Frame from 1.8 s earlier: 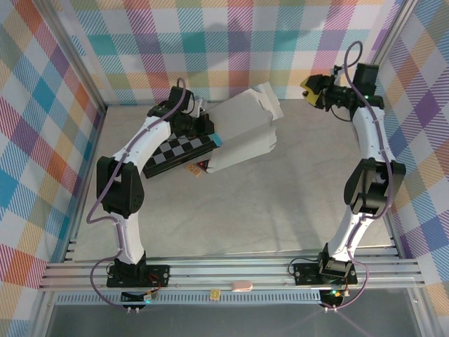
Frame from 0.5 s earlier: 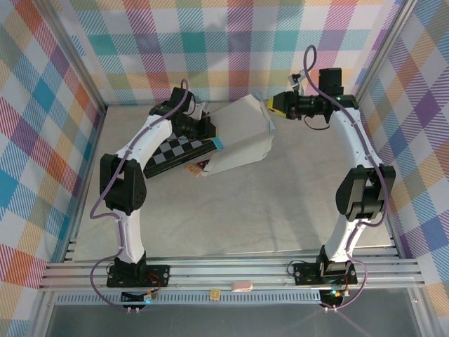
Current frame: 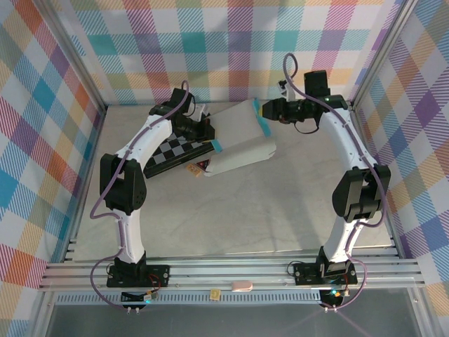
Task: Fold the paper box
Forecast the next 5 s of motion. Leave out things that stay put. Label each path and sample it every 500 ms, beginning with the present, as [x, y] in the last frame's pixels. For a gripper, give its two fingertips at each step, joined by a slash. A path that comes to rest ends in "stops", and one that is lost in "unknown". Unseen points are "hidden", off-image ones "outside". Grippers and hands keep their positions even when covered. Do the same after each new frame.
blue and white paper box: [240, 137] [240, 139] [241, 141] [244, 143] [245, 141] [246, 139] [247, 138] [250, 139] [252, 139] stops
robot's left gripper: [214, 138]/[214, 138] [211, 142]/[212, 142] [212, 144]/[212, 144] [214, 147]/[214, 147] [214, 147]/[215, 147] [216, 147]/[216, 147] [220, 146]/[220, 146] stops
robot's right gripper: [259, 114]/[264, 116] [252, 121]/[261, 119] [256, 124]/[262, 123] [262, 126]/[262, 126] [260, 128]/[264, 127] [266, 125]/[266, 125] [272, 125]/[272, 125] [272, 124]/[273, 124] [271, 124]/[276, 123] [268, 123]/[274, 123] [275, 123]/[276, 122]

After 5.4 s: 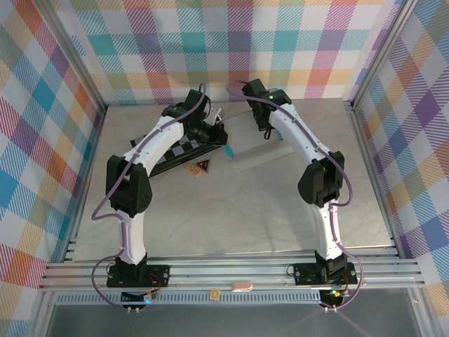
blue and white paper box: [256, 139] [257, 139] [258, 137] [258, 137] [257, 140] [256, 144] [255, 155] [257, 171] stops
robot's left gripper: [225, 143]/[226, 143] [224, 144]/[225, 144] [225, 143]/[226, 143] [226, 141]/[227, 141] [225, 143]/[225, 143] [225, 143]/[225, 143] [226, 150]/[226, 150] [231, 165]/[233, 164] [235, 163]/[236, 163] [233, 166]/[233, 166] [228, 165]/[233, 165]
robot's right gripper: [279, 121]/[280, 121] [276, 123]/[278, 123] [276, 120]/[284, 120] [280, 118]/[280, 118] [276, 121]/[281, 120] [278, 123]/[278, 123] [282, 136]/[282, 136] [285, 158]/[285, 158] stops

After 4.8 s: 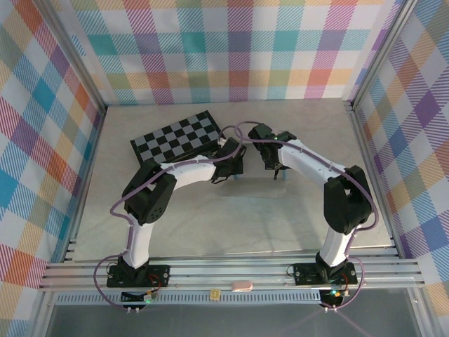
robot's left gripper: [232, 166]/[233, 166] [227, 163]/[232, 162] [226, 161]/[232, 160] [230, 158]/[231, 158] [227, 160]/[228, 160] [221, 160]/[232, 159] [230, 159]/[238, 159] [232, 161]/[234, 161] [231, 161]/[231, 161] [226, 164]/[236, 164] [231, 164]/[240, 165]

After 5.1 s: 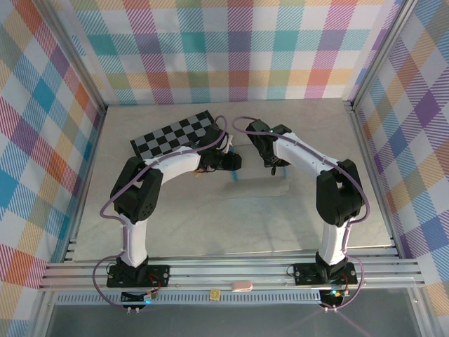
blue and white paper box: [258, 171] [256, 171] [254, 171] [254, 173] [254, 173] [255, 174] [255, 174] [267, 167] [279, 166] [283, 167] [271, 165]
robot's left gripper: [231, 164]/[239, 165] [232, 165]/[233, 165] [223, 166]/[234, 167] [209, 136]/[220, 130] [218, 152]/[225, 144] [225, 152]/[228, 148] [226, 154]/[228, 152] [208, 132]/[217, 125] [200, 133]/[209, 128] [200, 138]/[209, 133] [210, 150]/[218, 146]
robot's right gripper: [285, 160]/[285, 160] [284, 160]/[284, 160] [283, 160]/[283, 160] [281, 161]/[281, 161] [279, 160]/[279, 160] [280, 161]/[280, 161] [280, 162]/[281, 162] [292, 167]/[292, 167] [303, 185]/[303, 185] [290, 196]/[290, 196] [276, 186]/[276, 194]

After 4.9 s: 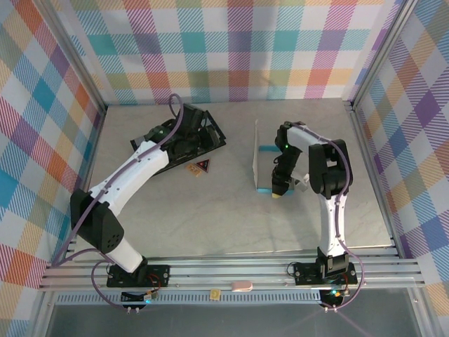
blue and white paper box: [272, 166] [271, 164] [271, 164] [270, 164] [265, 162] [261, 157] [260, 159] stops
robot's left gripper: [205, 146]/[214, 141] [220, 155]/[228, 152] [213, 162]/[220, 162] [205, 163]/[212, 165] [204, 166]/[211, 168] [202, 171]/[210, 173] [200, 174]/[208, 176] [207, 160]/[219, 162] [216, 152]/[227, 154] [226, 144]/[234, 146] [231, 144]/[234, 145]
robot's right gripper: [275, 192]/[276, 197] [282, 165]/[286, 179] [254, 133]/[270, 140] [252, 141]/[258, 143] [265, 132]/[265, 132] [274, 134]/[274, 134] [273, 133]/[273, 140] [277, 106]/[289, 121] [290, 157]/[304, 159] [287, 152]/[298, 152] [288, 149]/[293, 149]

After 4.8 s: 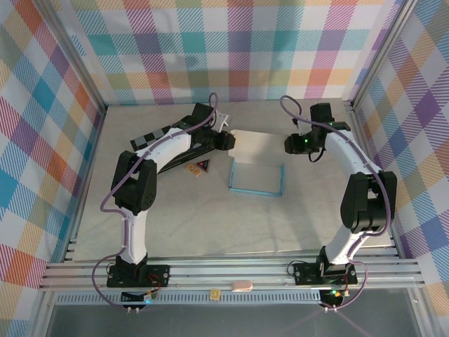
blue and white paper box: [259, 161] [260, 160] [261, 156] [259, 153] [256, 151] [252, 149] [253, 152] [252, 152] [251, 155] [252, 160] [253, 163]
robot's left gripper: [230, 143]/[234, 144] [234, 145]/[236, 145] [236, 145]/[236, 145] [233, 140]/[233, 140] [230, 132]/[230, 132] [230, 135]/[230, 135] [230, 140]/[230, 140] [231, 135]/[231, 135] [229, 143]/[229, 143] [227, 149]/[227, 149] [229, 156]/[229, 156]
robot's right gripper: [287, 148]/[294, 148] [290, 150]/[292, 150] [289, 149]/[289, 149] [282, 143]/[282, 143] [277, 136]/[277, 136] [277, 139]/[277, 139] [278, 144]/[278, 144] [278, 141]/[278, 141] [276, 145]/[276, 145] [274, 150]/[274, 150] [275, 155]/[275, 155]

